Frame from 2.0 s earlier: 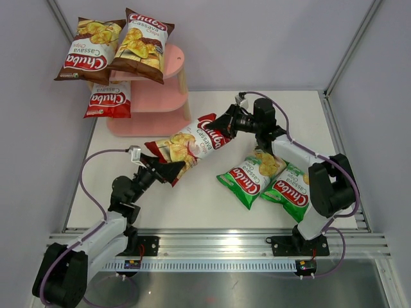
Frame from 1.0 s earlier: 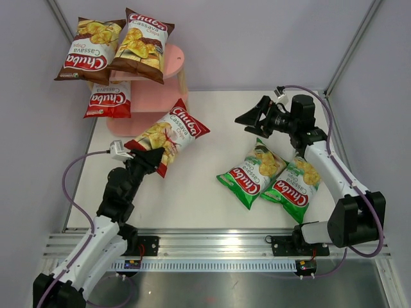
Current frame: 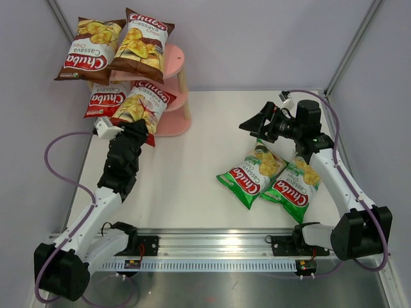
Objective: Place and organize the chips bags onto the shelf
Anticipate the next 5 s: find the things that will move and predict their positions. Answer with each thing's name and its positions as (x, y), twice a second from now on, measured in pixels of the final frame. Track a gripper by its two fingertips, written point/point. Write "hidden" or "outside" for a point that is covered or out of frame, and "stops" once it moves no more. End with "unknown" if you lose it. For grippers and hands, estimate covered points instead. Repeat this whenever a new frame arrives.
red chips bag: (143, 108) (144, 100) (150, 91) (151, 89) (153, 87) (155, 85) (158, 83) stops
robot's left gripper: (138, 123)/(142, 119) (141, 111)/(145, 107) (147, 103)/(150, 98) (152, 100)/(155, 94) (150, 103)/(157, 90) (151, 104)/(154, 99) (157, 101)/(159, 97) (154, 111)/(160, 99) (139, 120)/(148, 104) (149, 140)/(165, 130) (167, 166)/(182, 164)
robot's right gripper: (241, 126)/(251, 133) (241, 127)/(251, 134) (241, 126)/(250, 133) (241, 126)/(249, 133) (240, 128)/(249, 134) (241, 129)/(249, 136) (241, 130)/(249, 137) (241, 130)/(249, 136) (246, 133)/(259, 139) (263, 138)/(279, 147) (254, 147)/(272, 153)

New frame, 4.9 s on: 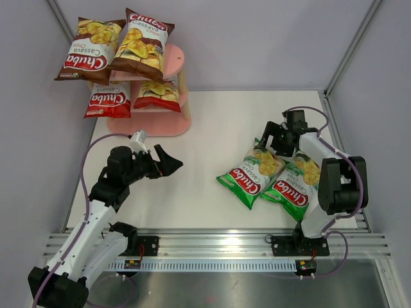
green chips bag: (253, 175) (248, 171) (249, 173) (245, 168) (230, 152) (221, 147) (218, 144) (213, 146) (201, 153) (188, 159) (162, 154)
robot's left gripper: (167, 165)/(182, 163) (168, 171)/(183, 170) (168, 174)/(183, 173) (186, 180)/(200, 180) (188, 169)/(201, 171) (199, 157)/(211, 161) (201, 149)/(213, 153) (202, 151)/(211, 154) (195, 156)/(202, 157) (175, 164)/(180, 162) (145, 160)/(148, 156)
robot's right gripper: (258, 147)/(275, 154) (249, 152)/(264, 153) (255, 149)/(256, 150) (254, 143)/(255, 143) (247, 131)/(247, 131) (242, 129)/(242, 129) (238, 123)/(238, 124) (243, 121)/(242, 132) (244, 122)/(250, 139) (255, 124)/(263, 140) (255, 125)/(264, 141)

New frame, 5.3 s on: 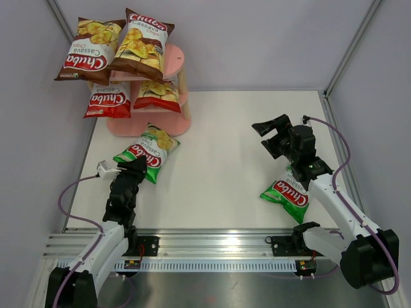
green chips bag: (148, 151) (141, 146) (134, 141) (128, 136) (128, 132) (128, 127) (127, 122) (127, 117) stops
robot's left gripper: (140, 161)/(143, 156) (135, 156)/(137, 151) (129, 153)/(130, 148) (123, 145)/(123, 140) (123, 142)/(123, 136) (122, 142)/(122, 135) (123, 141)/(122, 131) (123, 134)/(122, 124) (125, 144)/(123, 128) (124, 151)/(122, 133) (130, 159)/(135, 140)
robot's right gripper: (254, 125)/(263, 141) (254, 125)/(263, 141) (252, 124)/(261, 139) (249, 124)/(259, 139) (250, 123)/(259, 137) (250, 126)/(259, 139) (248, 125)/(257, 138) (247, 126)/(256, 139) (247, 130)/(258, 142) (256, 130)/(271, 141) (302, 141)/(317, 158)

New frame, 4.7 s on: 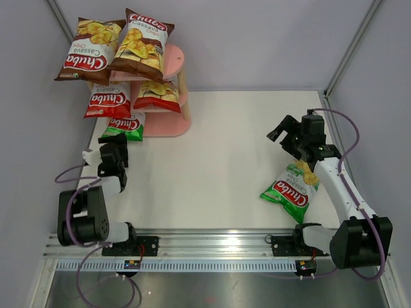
green chips bag: (295, 185) (295, 185) (295, 184) (294, 183) (290, 180) (282, 170) (274, 159) (259, 145) (243, 137) (233, 135) (226, 138)
robot's left gripper: (123, 153)/(122, 134) (146, 162)/(156, 146) (166, 169)/(179, 158) (170, 173)/(184, 165) (181, 175)/(196, 170) (195, 168)/(209, 169) (212, 175)/(226, 180) (223, 166)/(238, 172) (219, 155)/(236, 159) (216, 152)/(233, 156) (209, 147)/(217, 148)
robot's right gripper: (269, 135)/(285, 148) (319, 146)/(330, 166) (318, 161)/(325, 181) (309, 163)/(313, 179) (304, 164)/(304, 170) (296, 157)/(295, 162) (292, 146)/(291, 150) (278, 130)/(276, 134) (258, 122)/(256, 126) (251, 121)/(249, 125) (246, 132)/(244, 135)

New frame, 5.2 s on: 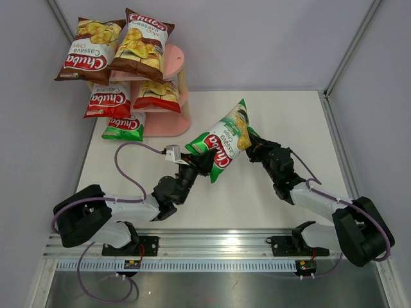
green chips bag: (223, 140) (212, 142) (188, 148) (173, 150) (164, 148) (157, 148) (156, 145) (157, 137) (158, 129) (164, 120) (167, 119)
robot's left gripper: (210, 147)/(214, 147) (200, 151)/(204, 152) (175, 159)/(177, 158) (159, 159)/(161, 156) (157, 161)/(159, 158) (151, 159)/(152, 156) (148, 157)/(149, 154) (150, 146)/(151, 143) (150, 138)/(151, 135) (157, 128)/(159, 125) (162, 131)/(166, 124)
robot's right gripper: (246, 133)/(244, 137) (244, 128)/(239, 147) (257, 132)/(258, 150) (261, 136)/(265, 153) (263, 136)/(267, 154) (263, 135)/(267, 153) (267, 132)/(272, 149) (270, 130)/(274, 147) (270, 130)/(275, 146) (268, 126)/(273, 142) (266, 126)/(271, 141)

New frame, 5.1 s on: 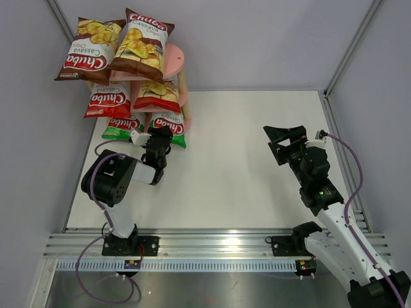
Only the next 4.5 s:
robot's left gripper: (162, 133)/(167, 126) (163, 132)/(166, 125) (159, 131)/(162, 125) (156, 142)/(164, 127) (148, 148)/(158, 132) (136, 160)/(153, 147) (125, 157)/(148, 152) (110, 165)/(136, 165) stops
robot's right gripper: (266, 127)/(270, 142) (268, 130)/(272, 144) (266, 132)/(270, 146) (266, 133)/(271, 147) (252, 137)/(266, 148) (263, 136)/(282, 142) (272, 143)/(295, 146) (289, 154)/(315, 157) (290, 159)/(315, 162) (291, 159)/(316, 163)

